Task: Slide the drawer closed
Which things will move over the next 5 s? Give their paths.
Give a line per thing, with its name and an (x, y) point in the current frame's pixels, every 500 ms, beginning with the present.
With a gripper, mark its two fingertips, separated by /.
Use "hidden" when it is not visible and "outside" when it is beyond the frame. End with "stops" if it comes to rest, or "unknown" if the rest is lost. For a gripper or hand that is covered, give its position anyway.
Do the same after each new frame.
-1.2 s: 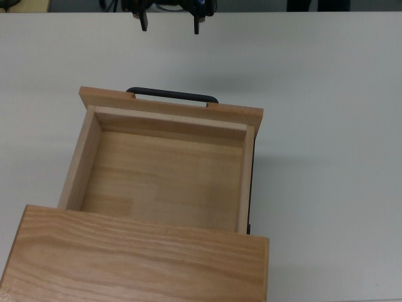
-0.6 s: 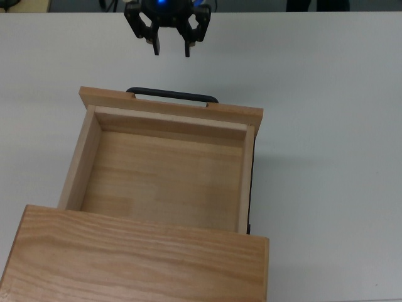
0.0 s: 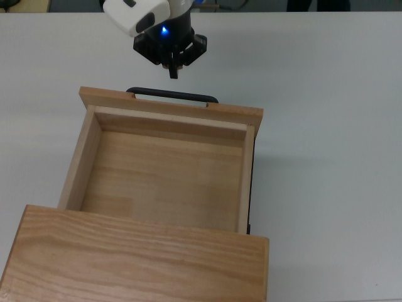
wooden drawer with black handle: (165, 167) (165, 167) (161, 188) (155, 220) (149, 259) (144, 286) stops
gripper: (175, 75)/(175, 75) (176, 102)/(176, 102) (173, 123)/(173, 123) (167, 158)/(167, 158) (155, 179)/(156, 179) (134, 208)/(134, 208) (138, 205)/(139, 205) (149, 136)/(149, 136) (148, 48)/(149, 48) (146, 26)/(156, 27) (132, 24)/(169, 26)

